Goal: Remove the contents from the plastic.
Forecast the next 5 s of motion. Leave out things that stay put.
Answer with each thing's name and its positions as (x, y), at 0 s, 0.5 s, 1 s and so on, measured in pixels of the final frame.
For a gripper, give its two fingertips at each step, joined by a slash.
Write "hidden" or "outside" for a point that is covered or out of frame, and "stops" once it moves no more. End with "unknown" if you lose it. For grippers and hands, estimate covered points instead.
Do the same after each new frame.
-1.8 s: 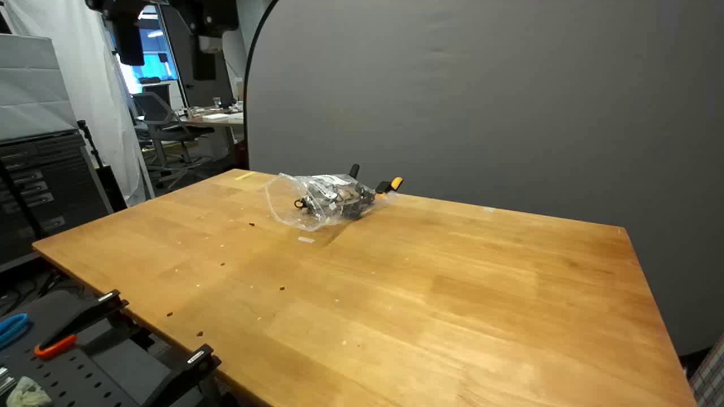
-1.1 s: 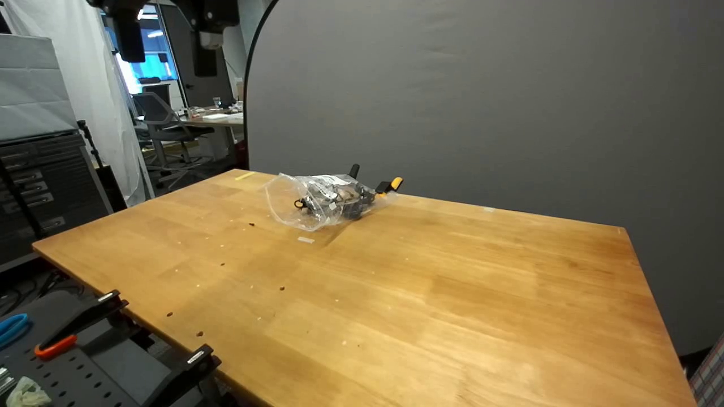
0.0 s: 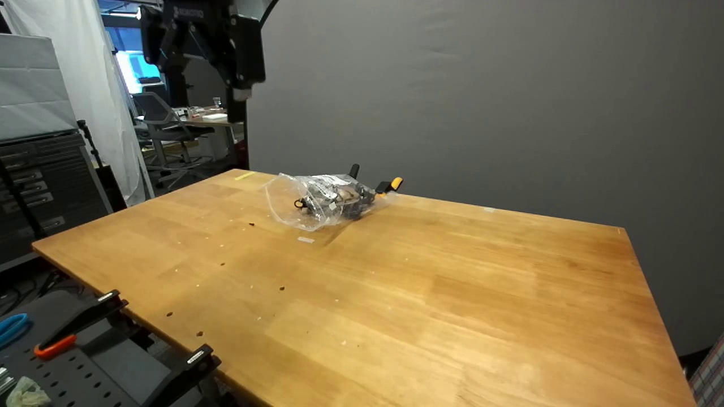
gripper: (237, 121)/(181, 108) (260, 171)/(218, 161) (276, 183)/(243, 174) (280, 200)/(255, 185) (293, 210)/(273, 192) (311, 207)/(294, 188) (318, 209)/(301, 190) (321, 217)/(304, 197) (320, 214)/(303, 196) (320, 208)/(311, 200) (318, 202)/(316, 200)

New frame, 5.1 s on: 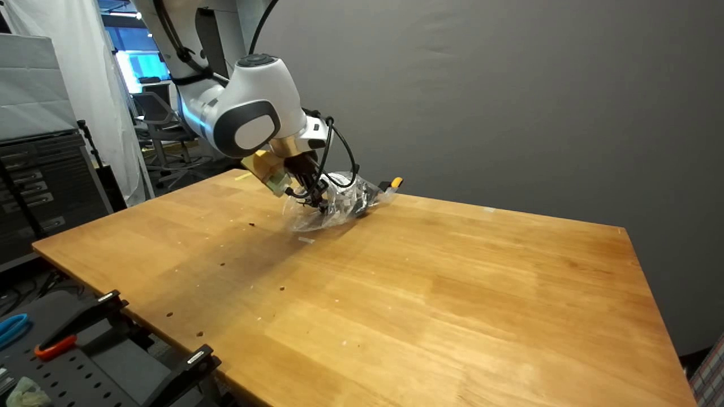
black cable harness: (338, 199) (336, 199) (332, 202) (324, 210) (291, 208) (251, 204) (211, 200) (239, 197) (266, 200) (275, 204) (271, 206)
clear plastic bag: (337, 201) (337, 204) (335, 206) (336, 208) (334, 210) stops
gripper: (318, 202)/(316, 200) (320, 202)/(319, 201) (310, 199)/(308, 199) (309, 204)/(307, 203) (282, 227)/(281, 228) (211, 194)/(210, 194) (188, 146)/(186, 146) (214, 144)/(212, 143) (256, 170)/(254, 169) (275, 184)/(273, 183) (250, 183)/(249, 182)

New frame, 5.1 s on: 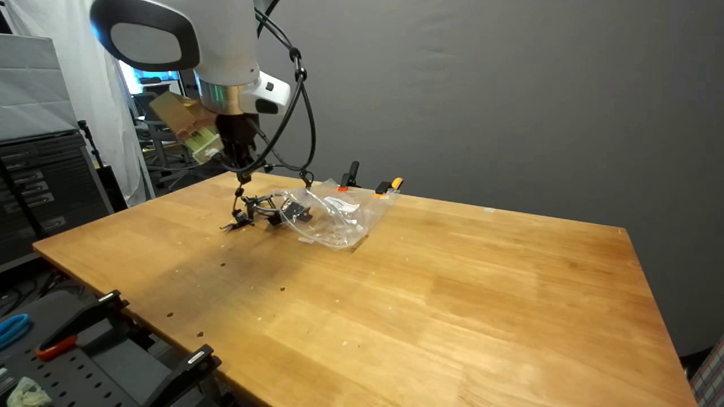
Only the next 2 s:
gripper: (246, 182)/(244, 181) (257, 197)/(255, 195) (311, 218)/(303, 213) (337, 189)/(313, 174) (323, 146)/(297, 134)

